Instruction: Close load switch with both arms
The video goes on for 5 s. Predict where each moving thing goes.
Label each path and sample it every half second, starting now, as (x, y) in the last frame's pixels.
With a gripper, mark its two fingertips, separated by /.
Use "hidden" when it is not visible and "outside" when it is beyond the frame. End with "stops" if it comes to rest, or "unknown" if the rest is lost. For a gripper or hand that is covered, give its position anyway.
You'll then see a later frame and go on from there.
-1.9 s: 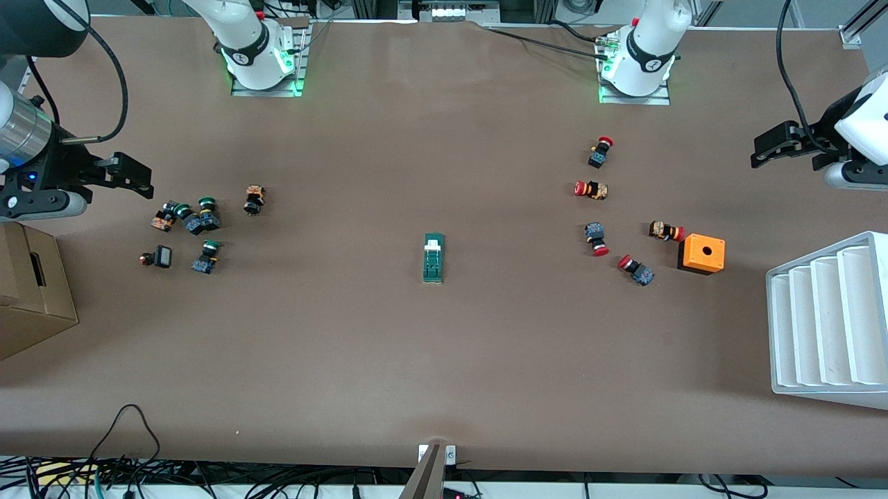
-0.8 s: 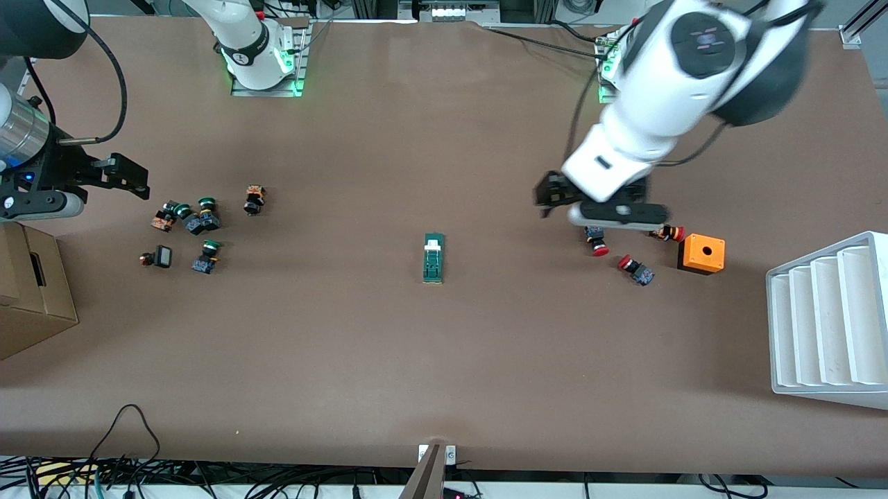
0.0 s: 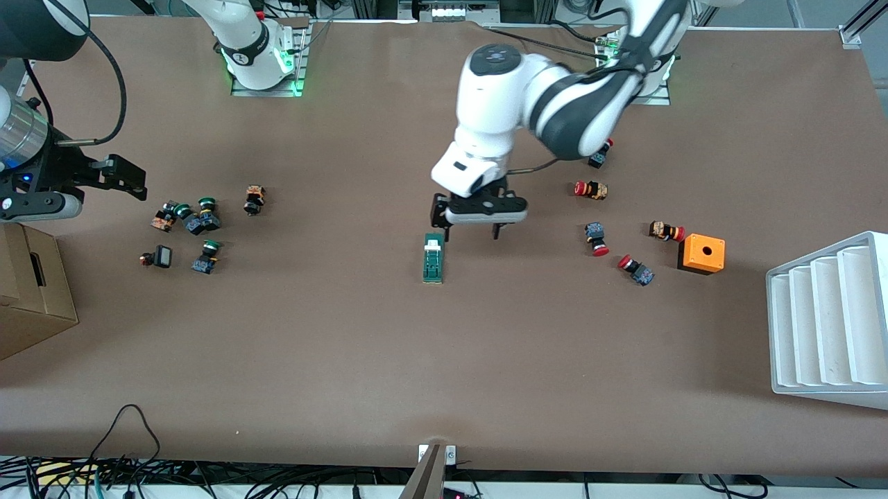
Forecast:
robot's left gripper: (447, 239)/(491, 237) (427, 237)/(469, 235) (413, 236)/(452, 236) (416, 237)/(452, 237) (416, 237)/(451, 238) (409, 242)/(444, 244) (408, 244)/(443, 248) (418, 249)/(444, 251) stops
robot's right gripper: (86, 199)/(143, 195) (88, 202)/(145, 200) (113, 210)/(167, 206) (148, 228)/(197, 228) (242, 264)/(282, 278) (330, 267)/(357, 295) (396, 264)/(411, 288) (421, 251)/(430, 270) (428, 241)/(435, 257) (431, 236)/(438, 252) (428, 234)/(435, 249)

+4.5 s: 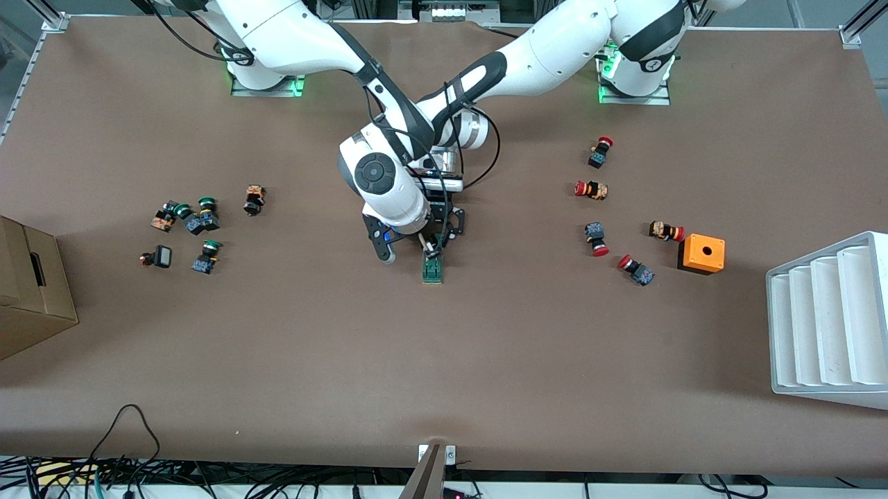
white load switch lever: (433, 245) (433, 245) (433, 245) (433, 245) (433, 245) (432, 248) (431, 252) (431, 255) (431, 261) (431, 267) (431, 271)
robot's right gripper: (431, 236)/(438, 252) (428, 234)/(436, 250) (429, 239)/(436, 254) (430, 241)/(435, 252) (430, 241)/(434, 251) (430, 242)/(434, 249) (430, 243)/(433, 249) (430, 252)/(433, 258) (430, 256)/(432, 262) (430, 262)/(432, 269) (430, 265)/(433, 273)

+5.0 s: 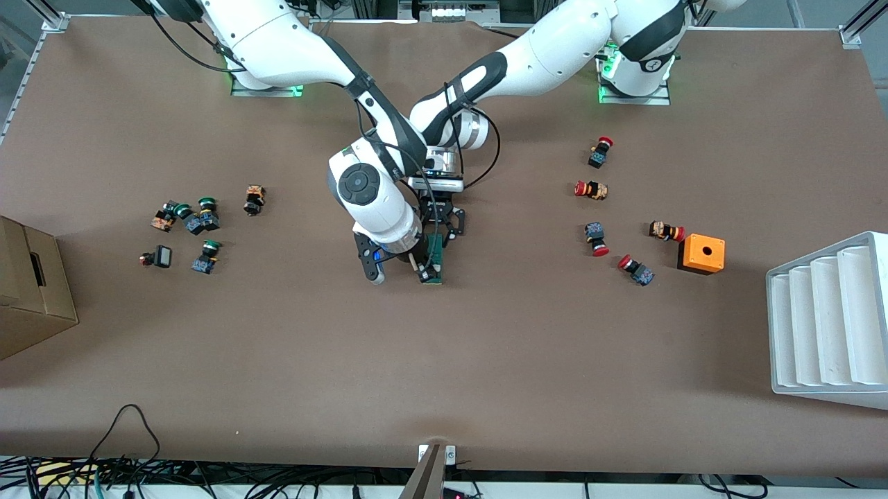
robot's left gripper: (423, 250)/(443, 251) (423, 250)/(443, 251) (423, 250)/(443, 251) (423, 250)/(443, 251) (423, 250)/(443, 251) (423, 250)/(443, 251) (411, 249)/(446, 251) (406, 247)/(442, 250) (402, 241)/(439, 244) (405, 230)/(444, 230) (412, 214)/(455, 216)
robot's right gripper: (429, 265)/(432, 273) (429, 269)/(431, 275) (429, 273)/(431, 279) (429, 276)/(431, 282) (428, 276)/(431, 282) (407, 274)/(415, 295) (313, 253)/(339, 283) (189, 210)/(228, 226) (108, 173)/(156, 174) (101, 192)/(151, 190) (96, 199)/(147, 197)

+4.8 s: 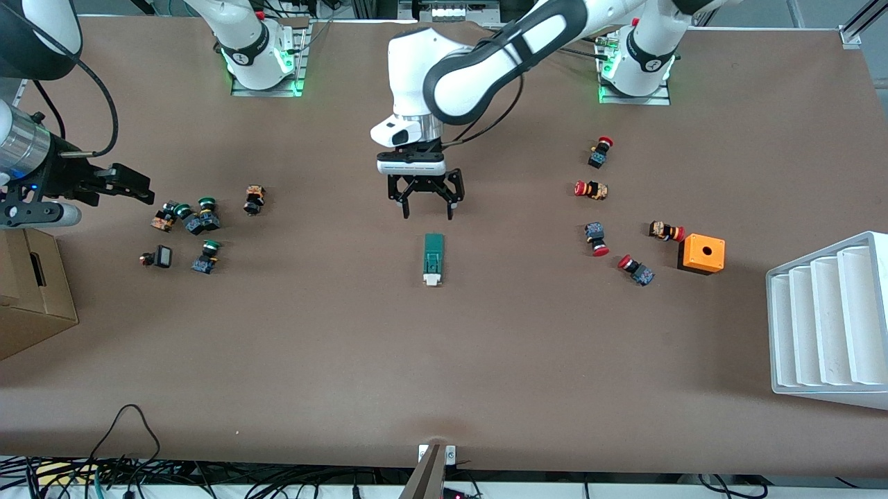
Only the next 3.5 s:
robot's left gripper: (408, 217)/(449, 218) (435, 218)/(481, 223) (516, 223)/(567, 228) (598, 206)/(651, 205) (674, 199)/(728, 196) (732, 178)/(786, 171) (748, 172)/(804, 171) (776, 171)/(837, 174)
robot's right gripper: (100, 201)/(150, 199) (89, 194)/(141, 192) stops

